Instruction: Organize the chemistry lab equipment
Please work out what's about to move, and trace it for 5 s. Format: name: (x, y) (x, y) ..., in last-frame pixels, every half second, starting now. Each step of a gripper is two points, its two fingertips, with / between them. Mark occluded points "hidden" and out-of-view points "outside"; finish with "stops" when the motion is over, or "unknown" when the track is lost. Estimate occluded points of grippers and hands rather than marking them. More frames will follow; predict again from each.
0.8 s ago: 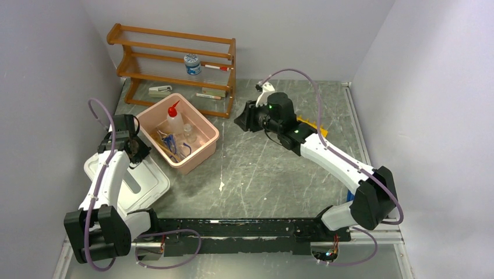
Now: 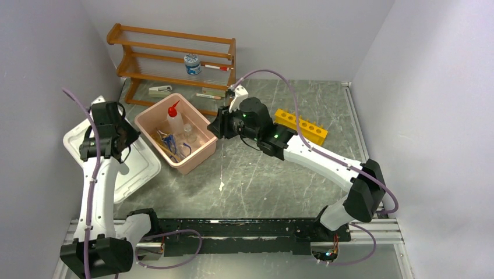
white plastic bin lid: (113, 156) (136, 128) (155, 128) (174, 129) (178, 128) stops
robot's left gripper: (134, 134)/(134, 134) (154, 110)/(155, 109) (187, 108)/(188, 107) (188, 117)/(194, 114) (156, 116)/(173, 110) (148, 140)/(157, 136) (145, 140)/(155, 136) (146, 143)/(157, 138) (146, 141)/(156, 137) (147, 139)/(157, 135) (138, 113)/(155, 108)
robot's right gripper: (208, 127)/(215, 124) (210, 120)/(218, 117) (213, 120)/(221, 118) (205, 131)/(213, 128) (206, 133)/(215, 130) (205, 135)/(212, 132) (205, 128)/(208, 126) (210, 122)/(213, 120) (207, 119)/(210, 117) (206, 119)/(210, 117) (223, 106)/(241, 102)

